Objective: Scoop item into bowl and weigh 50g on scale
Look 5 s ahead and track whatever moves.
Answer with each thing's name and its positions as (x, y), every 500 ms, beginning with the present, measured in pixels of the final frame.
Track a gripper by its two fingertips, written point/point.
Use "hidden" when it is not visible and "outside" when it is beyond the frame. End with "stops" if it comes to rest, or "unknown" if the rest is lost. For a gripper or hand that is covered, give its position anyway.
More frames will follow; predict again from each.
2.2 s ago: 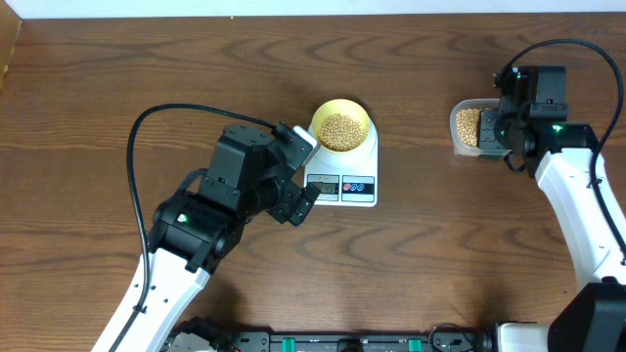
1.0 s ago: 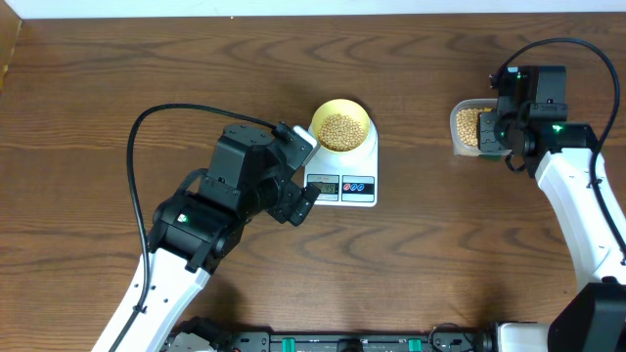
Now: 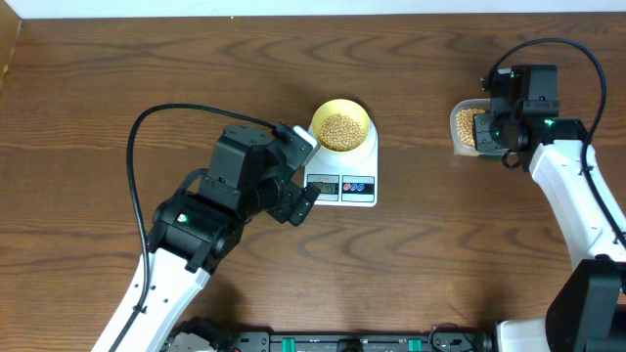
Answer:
yellow plastic scoop: hidden (486, 120) (483, 120) (487, 120) (489, 118) (485, 114) (476, 105) (452, 99) (425, 94) (397, 93) (372, 99)
robot's right gripper: (488, 124)/(488, 124) (484, 121)/(484, 121) (477, 121)/(477, 121) (477, 121)/(477, 121) (486, 117)/(486, 117) (487, 110)/(487, 110) (475, 104)/(475, 104) (463, 97)/(463, 97) (428, 90)/(428, 90) (395, 93)/(395, 93) (375, 101)/(375, 101)

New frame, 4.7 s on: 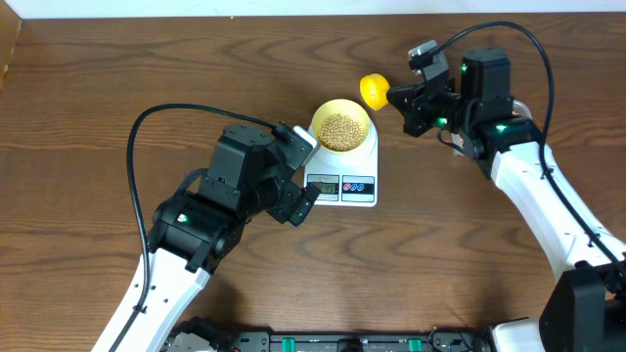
yellow plastic scoop: (385, 94) (363, 102) (353, 108) (351, 107) (351, 106) (352, 105) (352, 105) (352, 102) (379, 93) (427, 72) (461, 73)
robot's right gripper: (389, 95)/(389, 95) (366, 105)/(366, 105) (357, 112)/(357, 112) (357, 110)/(357, 110) (357, 110)/(357, 110) (358, 110)/(358, 110) (359, 110)/(359, 110) (358, 108)/(358, 108) (383, 94)/(383, 94) (435, 65)/(435, 65) (460, 75)/(460, 75)

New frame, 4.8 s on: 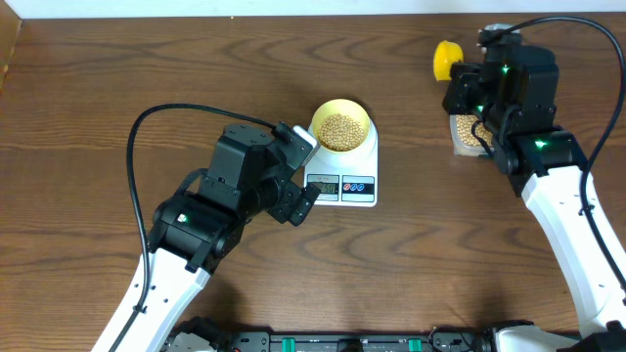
yellow plastic scoop: (457, 66) (470, 86) hidden hidden (510, 134) (506, 135) (500, 137) (499, 138) stops
robot's right gripper: (456, 69)/(456, 69) (467, 88)/(467, 88) (496, 112)/(496, 112) (534, 119)/(534, 119) (524, 126)/(524, 126) (513, 117)/(513, 117) (505, 129)/(505, 129) (504, 130)/(506, 133) (502, 129)/(507, 137) (486, 120)/(510, 152) (475, 114)/(505, 151)

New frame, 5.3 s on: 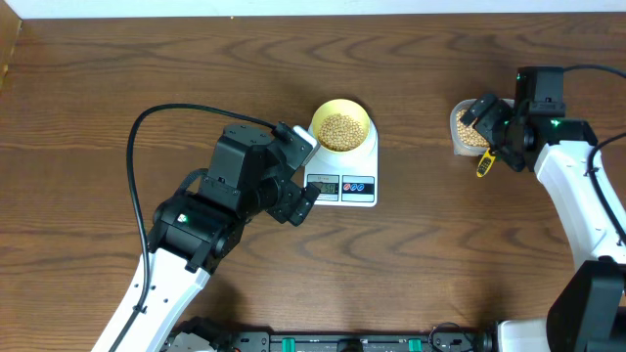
robot's right gripper: (468, 113)/(502, 146) (471, 132)/(519, 148) (483, 143)/(536, 157) stops

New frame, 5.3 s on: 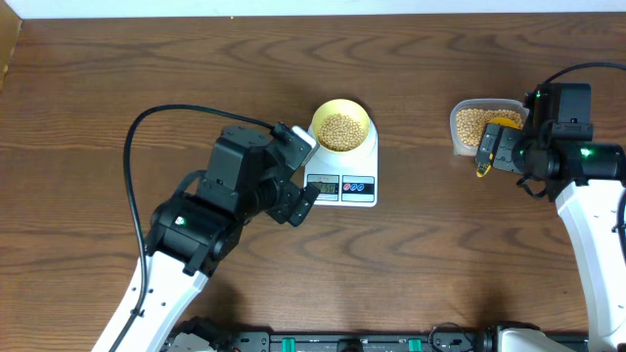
robot's left gripper: (281, 154)/(319, 185) (239, 148)/(283, 166) (212, 162)/(259, 173) (193, 164)/(242, 171) (184, 171)/(234, 177) (181, 181)/(229, 185) (175, 187)/(223, 189) (179, 199)/(222, 195) (173, 203)/(215, 195) stops

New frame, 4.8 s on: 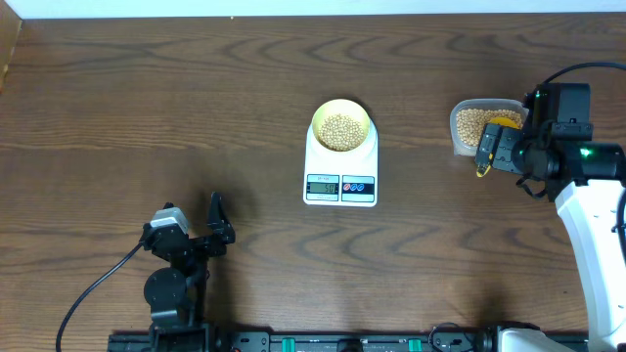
robot's right gripper: (483, 143)/(536, 157) (483, 143)/(536, 157) (483, 141)/(536, 155) (480, 132)/(530, 147) (474, 167)/(520, 180) (471, 195)/(516, 207) (478, 197)/(525, 209) (484, 193)/(538, 200) (485, 193)/(542, 198) stops

